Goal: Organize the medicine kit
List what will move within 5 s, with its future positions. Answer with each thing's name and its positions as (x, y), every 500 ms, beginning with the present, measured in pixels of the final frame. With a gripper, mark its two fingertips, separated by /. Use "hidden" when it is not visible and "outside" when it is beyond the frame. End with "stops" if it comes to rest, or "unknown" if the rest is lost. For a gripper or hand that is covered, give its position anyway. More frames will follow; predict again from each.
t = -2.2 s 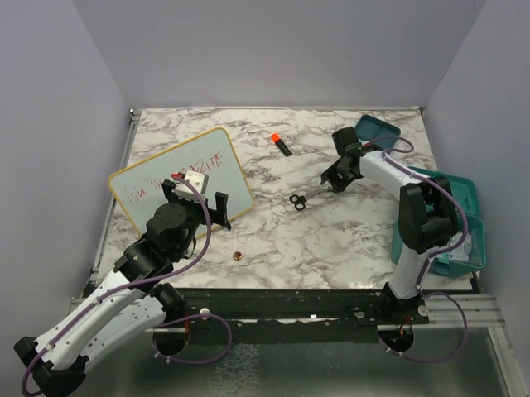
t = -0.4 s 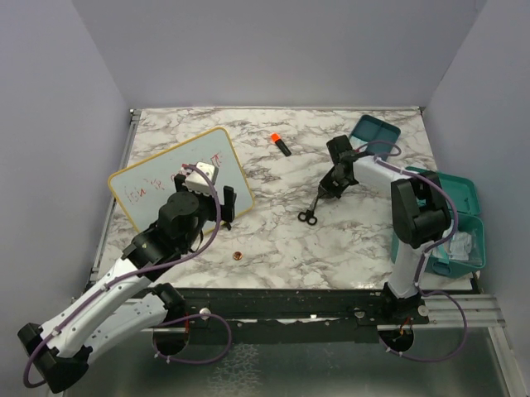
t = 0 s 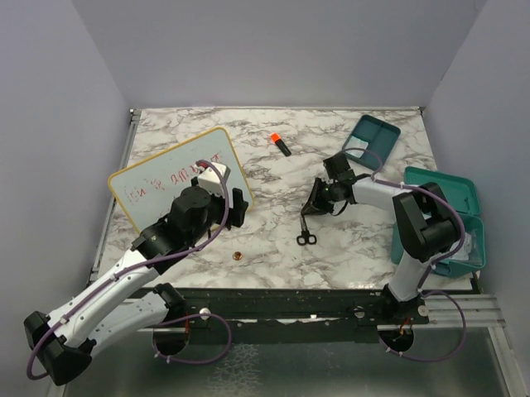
robot's left gripper: (223, 195)/(247, 202) (255, 207)/(264, 211) (287, 231)/(287, 231) (297, 232)/(297, 232) (296, 239)/(297, 239) (300, 241)/(300, 241) (302, 239)/(302, 239) (300, 238)/(302, 239) (297, 237)/(300, 238) (299, 237)/(300, 238) (300, 230)/(304, 231)
robot's right gripper: (303, 211)/(305, 212) (304, 201)/(311, 203) (313, 221)/(319, 223) (312, 231)/(318, 233) (313, 233)/(318, 235) (314, 232)/(320, 234) (314, 233)/(321, 236) (314, 236)/(321, 239) (313, 236)/(320, 239) (312, 235)/(318, 239) (313, 232)/(320, 236)

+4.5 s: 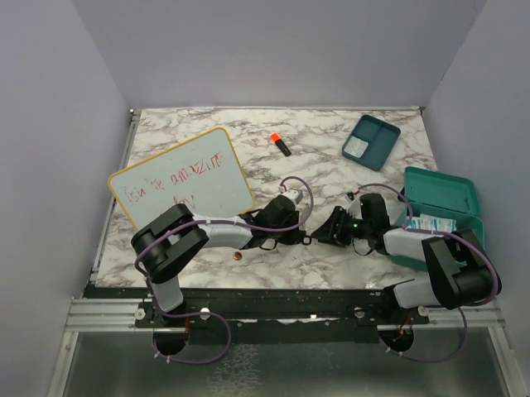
robot's right gripper: (312, 235)/(318, 239) (313, 231)/(320, 236) (314, 233)/(320, 238) (313, 234)/(319, 239) (310, 234)/(316, 238) (306, 229)/(312, 233) (305, 223)/(309, 227) (302, 222)/(306, 226) (302, 225)/(307, 230) (308, 227)/(310, 229) (308, 231)/(308, 231)

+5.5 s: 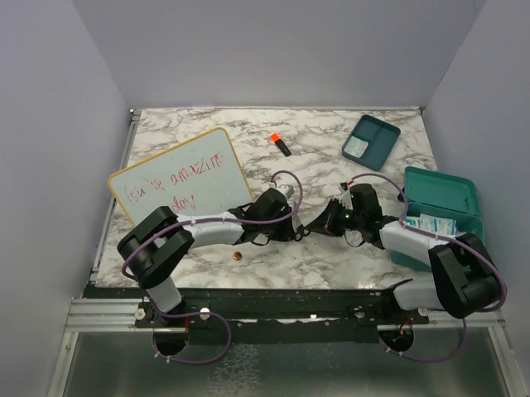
black-handled scissors: (298, 224) (310, 188) (339, 152) (356, 151) (373, 150) stops
robot's left gripper: (293, 236)/(296, 237) (280, 216)/(303, 222) (255, 197)/(280, 213) (220, 201)/(248, 218) (209, 198)/(239, 213) (209, 198)/(239, 213) (209, 198)/(239, 213) (204, 198)/(235, 210) (227, 217)/(254, 225) (234, 245)/(254, 248) (231, 255)/(246, 257)
robot's right gripper: (308, 227)/(308, 228) (311, 211)/(311, 211) (345, 157)/(346, 157) (381, 150)/(381, 150) (380, 153)/(380, 154) (375, 155)/(375, 156) (378, 155)/(385, 160) (365, 162)/(371, 167) (313, 192)/(321, 193) (327, 184)/(335, 185) (329, 188)/(338, 189)

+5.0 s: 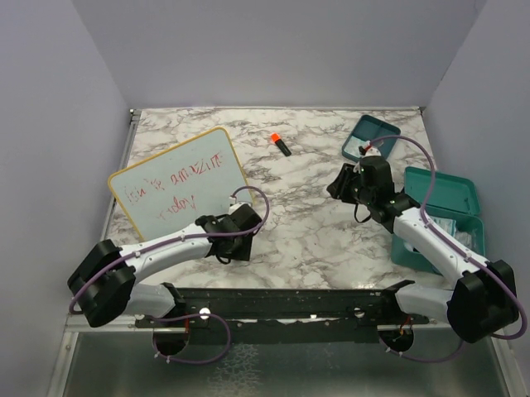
robot's left gripper: (232, 254)/(246, 256) (234, 254)/(245, 256) (244, 252)/(249, 254) (264, 240)/(270, 243) (284, 228)/(289, 232) (293, 225)/(297, 229) (293, 228)/(297, 233) (294, 229)/(298, 234) (285, 215)/(303, 237) (275, 207)/(295, 230) (258, 215)/(278, 239)
robot's right gripper: (329, 187)/(338, 189) (330, 186)/(339, 188) (325, 197)/(333, 199) (305, 210)/(311, 212) (294, 216)/(298, 220) (292, 225)/(296, 228) (292, 231)/(294, 233) (292, 232)/(293, 233) (292, 222)/(292, 222) (320, 172)/(321, 172) (356, 130)/(356, 130)

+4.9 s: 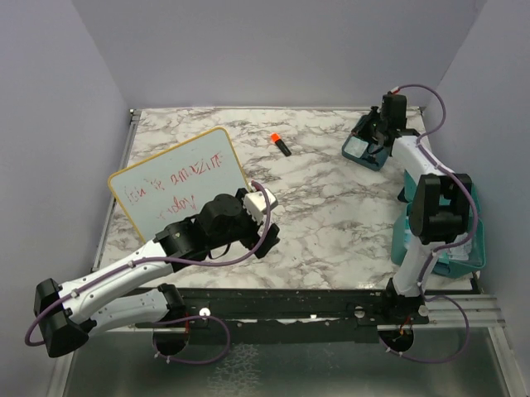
robot's left gripper: (259, 214)/(279, 239) (254, 213)/(275, 238) (252, 212)/(273, 236) (248, 209)/(270, 233) (244, 207)/(267, 231) stops
robot's right gripper: (353, 132)/(354, 132) (369, 131)/(370, 131) (371, 126)/(372, 126) (364, 126)/(366, 129) (365, 126)/(369, 129) (368, 125)/(371, 128) (379, 136)/(385, 139) (384, 146)/(390, 150) (367, 155)/(374, 159) (365, 152)/(371, 156) (363, 147)/(370, 151)

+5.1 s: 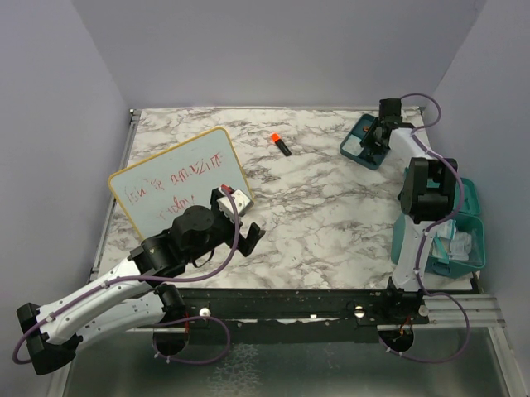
black-handled scissors: (373, 152) (373, 153) (372, 154) (350, 182) (335, 211) (325, 220) stops
small round copper-red tin: (366, 128) (366, 128) (359, 129) (335, 155) (312, 183) (301, 192) stops
dark teal divided tray: (369, 141) (369, 142) (366, 142) (344, 170) (325, 199) (314, 209) stops
teal medicine box with hinged lid: (439, 223) (439, 223) (439, 223) (439, 223) (439, 223) (439, 223) (439, 223) (439, 223) (438, 223) (431, 221) (416, 212)
robot's right gripper: (363, 146)/(370, 150) (361, 153)/(365, 155) (360, 155)/(360, 155) (339, 185)/(339, 185) (324, 215)/(324, 216) (313, 222)/(318, 223) (341, 188)/(351, 190) (404, 178)/(419, 186) (398, 201)/(413, 210) (388, 199)/(398, 205) (382, 183)/(386, 186)

